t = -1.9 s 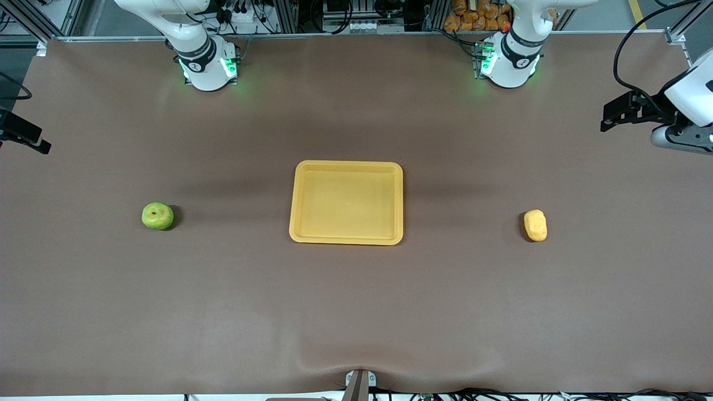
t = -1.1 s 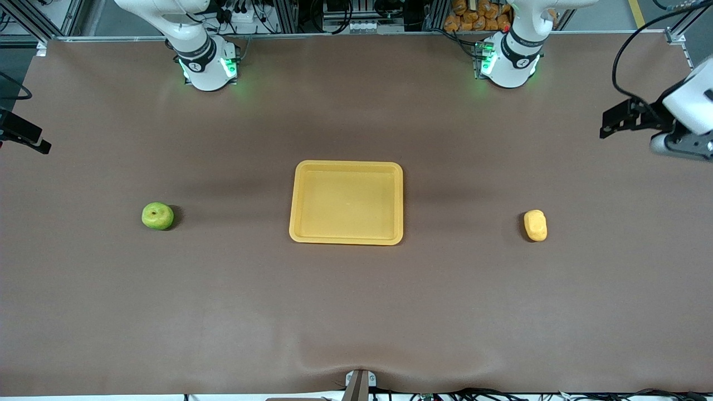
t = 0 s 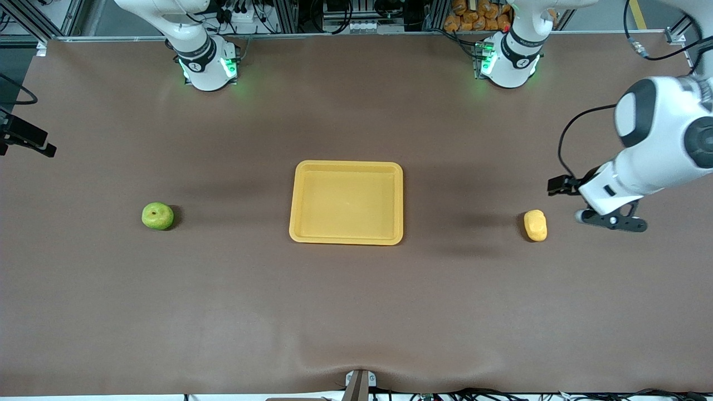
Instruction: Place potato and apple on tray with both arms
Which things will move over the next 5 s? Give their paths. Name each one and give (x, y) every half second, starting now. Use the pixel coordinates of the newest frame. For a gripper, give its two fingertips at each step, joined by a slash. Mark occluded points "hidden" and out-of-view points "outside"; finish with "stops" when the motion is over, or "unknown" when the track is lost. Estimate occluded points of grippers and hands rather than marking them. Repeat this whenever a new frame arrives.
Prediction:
yellow potato: (536, 225) (536, 225) (536, 225) (536, 225) (538, 228) (539, 232) (504, 214) (427, 193) hidden hidden (383, 211)
robot's left gripper: (556, 195)/(593, 201) (544, 214)/(578, 218) (534, 228)/(564, 229) (527, 228)/(555, 227) (531, 231)/(549, 230) (533, 236)/(553, 237) (495, 215)/(516, 215) (426, 193)/(447, 192) (376, 196)/(395, 194) (377, 208)/(395, 207) (374, 212)/(398, 211)
robot's right gripper: (8, 152)/(53, 153) (23, 166)/(66, 167) (33, 174)/(74, 176) (34, 177)/(74, 180) (50, 191)/(89, 194) (70, 206)/(106, 209) (98, 218)/(130, 221) (117, 220)/(147, 222) (129, 222)/(157, 224) (139, 218)/(167, 219) (144, 215)/(170, 216)

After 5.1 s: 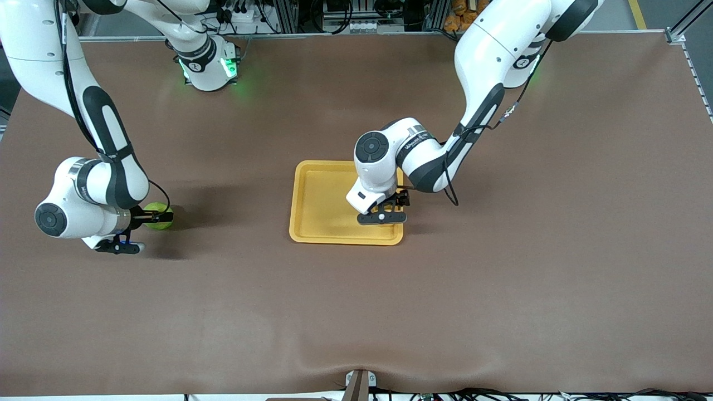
green apple: (158, 216) (149, 215) (169, 211) (217, 204) (263, 198) (296, 196) (311, 198) stops
robot's left gripper: (371, 212)/(400, 210) (369, 215)/(399, 212) (405, 235)/(440, 227) (460, 253)/(497, 244) (503, 235)/(544, 226) (540, 196)/(584, 185) (586, 163)/(633, 155) (615, 141)/(665, 141) (628, 120)/(679, 120) (635, 116)/(687, 117) (631, 126)/(685, 128)
robot's right gripper: (145, 215)/(170, 216) (136, 212)/(163, 213) (152, 213)/(180, 214) (213, 202)/(241, 207) (249, 193)/(277, 201) (284, 191)/(309, 200) (300, 192)/(324, 201) (303, 192)/(326, 202) (303, 191)/(328, 203) (295, 191)/(323, 204) (252, 198)/(281, 216)

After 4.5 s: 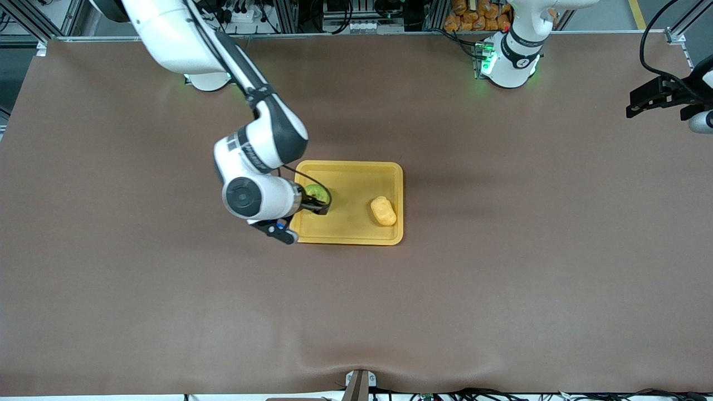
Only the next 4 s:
robot's left gripper: (635, 116)/(687, 117) (631, 126)/(685, 128) (631, 130)/(684, 130) stops
robot's right gripper: (295, 191)/(323, 204) (252, 198)/(281, 216) (183, 202)/(212, 223) (121, 184)/(154, 203) (54, 157)/(93, 168) (52, 146)/(91, 155) (39, 125)/(82, 129) (31, 119)/(77, 124) (29, 119)/(76, 123)

